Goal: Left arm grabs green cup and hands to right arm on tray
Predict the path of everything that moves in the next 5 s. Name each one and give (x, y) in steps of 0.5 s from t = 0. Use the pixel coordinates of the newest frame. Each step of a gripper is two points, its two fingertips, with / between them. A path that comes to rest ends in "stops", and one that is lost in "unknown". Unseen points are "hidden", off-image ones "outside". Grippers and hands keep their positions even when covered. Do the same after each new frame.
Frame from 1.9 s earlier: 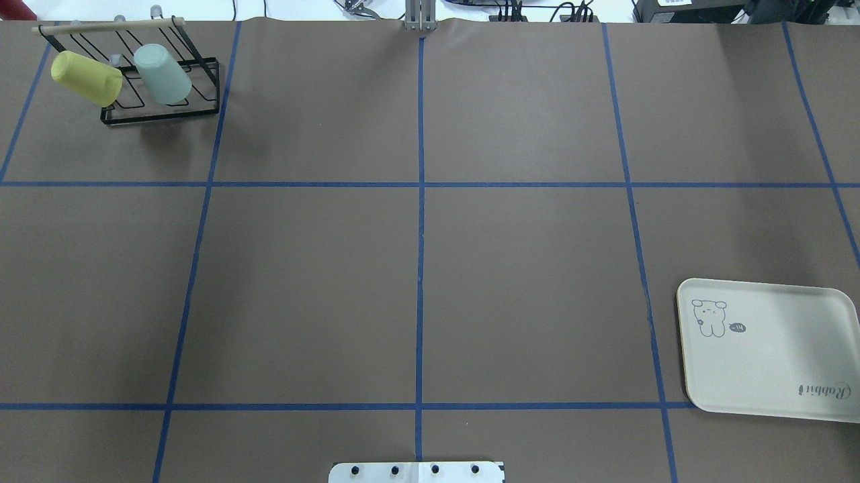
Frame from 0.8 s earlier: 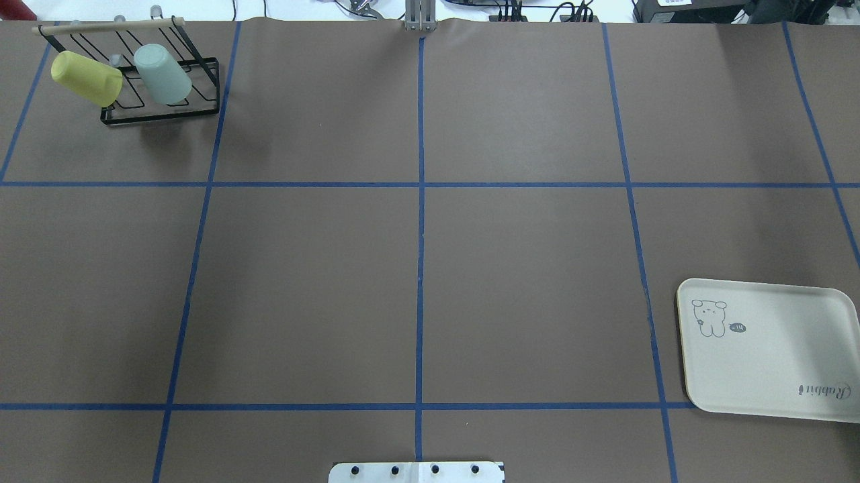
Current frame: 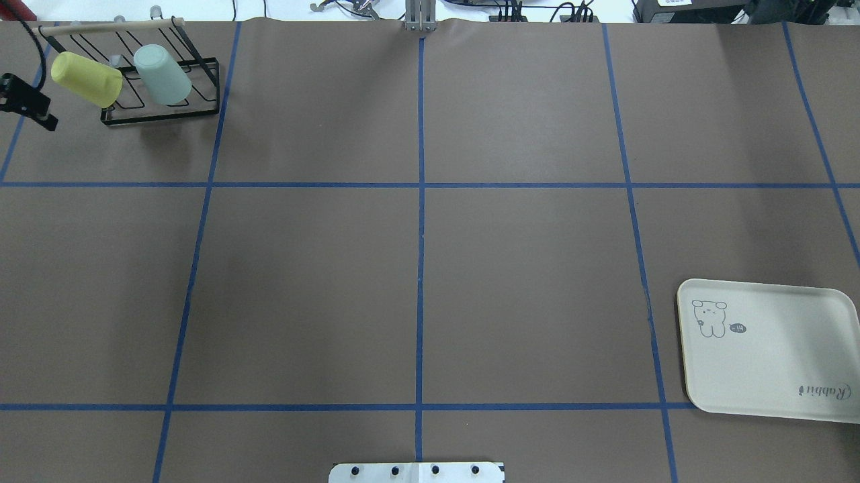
pale green cup: (163, 74) (163, 74) (163, 74) (163, 74) (163, 74) (163, 74) (160, 71) (149, 57) (134, 25) (163, 12) (273, 58)
robot's left gripper: (4, 121)/(59, 125) (104, 103)/(157, 102) (126, 94)/(178, 93) (130, 82)/(181, 85) (131, 74)/(181, 78) (136, 69)/(185, 73) (136, 64)/(182, 69) (126, 49)/(163, 52) (99, 8)/(137, 7) outside (247, 61)/(289, 41)
robot's right gripper: outside outside outside outside outside (858, 243)/outside (858, 243)/outside (857, 243)/outside (856, 241)/outside (836, 226)/outside (768, 194)/(809, 182)

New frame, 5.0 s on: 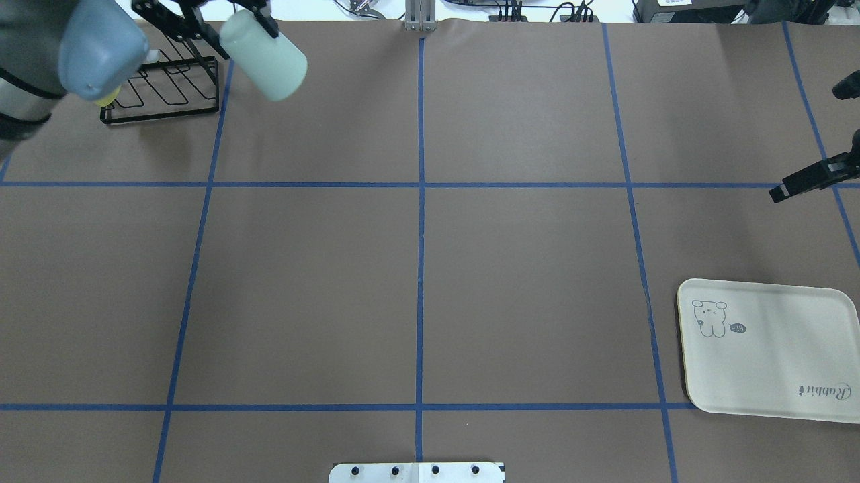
pale green cup: (263, 55) (352, 83) (385, 86) (398, 100) (403, 100) (406, 88) (382, 102) (395, 116) (428, 110) (453, 112) (463, 118)
robot's left gripper: (233, 53)/(275, 34) (328, 89)/(365, 63) (358, 92)/(390, 61) (375, 111)/(404, 75) (378, 116)/(401, 72) (386, 108)/(399, 54) (364, 128)/(373, 71) (376, 147)/(383, 87) (405, 140)/(410, 76) (438, 146)/(442, 80) (442, 153)/(446, 87)
robot's right gripper: (776, 197)/(817, 184) (692, 161)/(736, 158) (631, 151)/(674, 162) (603, 142)/(631, 168) (567, 119)/(591, 154) (525, 111)/(544, 151) (503, 93)/(516, 137) (500, 92)/(500, 137) (489, 112)/(483, 155) (480, 121)/(473, 163) (479, 130)/(472, 159)

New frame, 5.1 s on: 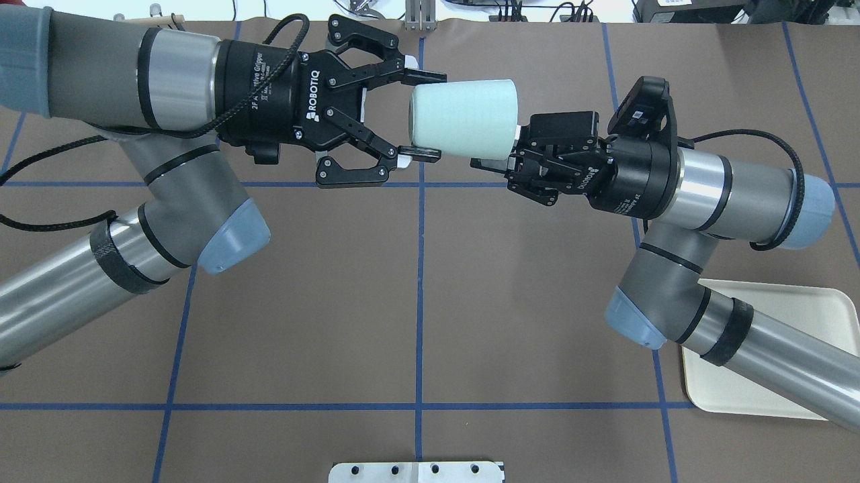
pale green cup: (464, 119) (467, 123) (468, 123) (472, 119) (507, 113) (570, 118) (661, 145) (732, 157) (773, 147) (786, 160) (789, 183)
robot's left gripper: (442, 153)/(447, 88) (444, 157)/(449, 92) (449, 158)/(453, 92) (442, 167)/(448, 72) (407, 163)/(415, 68) (337, 135)/(350, 44) (279, 106)/(305, 29) (213, 75)/(242, 8) (169, 61)/(202, 2) (122, 65)/(158, 15) (72, 64)/(118, 29)
robot's right gripper: (478, 133)/(472, 157) (478, 141)/(476, 147) (480, 141)/(479, 143) (483, 140)/(483, 142) (516, 126)/(515, 128) (586, 137)/(585, 139) (676, 168)/(677, 169) (760, 172)/(760, 173) (802, 156)/(803, 157) (812, 160)/(813, 161) (809, 174)/(811, 174)

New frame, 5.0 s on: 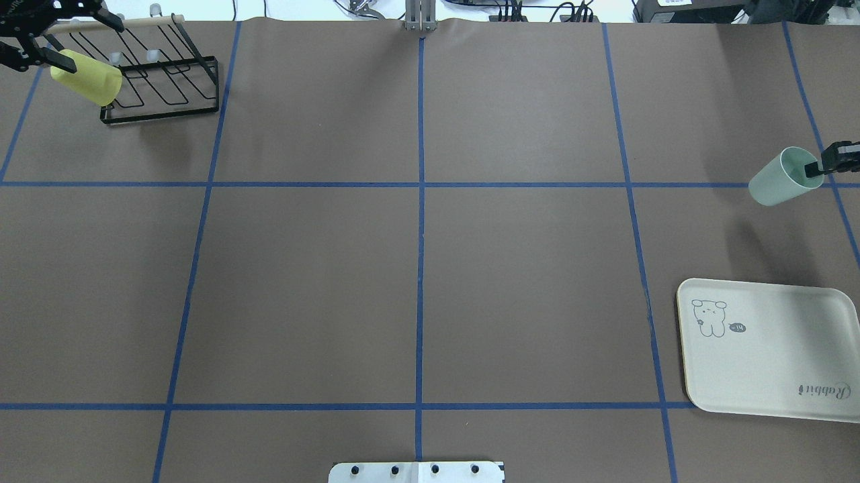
pale green cup: (785, 177) (826, 237) (829, 293) (811, 322) (803, 330) stops
robot's left gripper: (77, 65)/(121, 28) (12, 72)/(75, 58) outside/(46, 98) outside/(45, 101) outside/(45, 101) outside/(46, 102) outside/(46, 102) outside/(45, 102) outside/(13, 139) outside outside
robot's right gripper: (808, 172)/(810, 173) (855, 228)/(857, 228) (854, 284)/(856, 284) (828, 315)/(829, 315) (819, 318)/(820, 317) (813, 316)/(814, 315) (806, 318)/(816, 312) (814, 297)/(850, 277) (855, 221)/outside outside outside

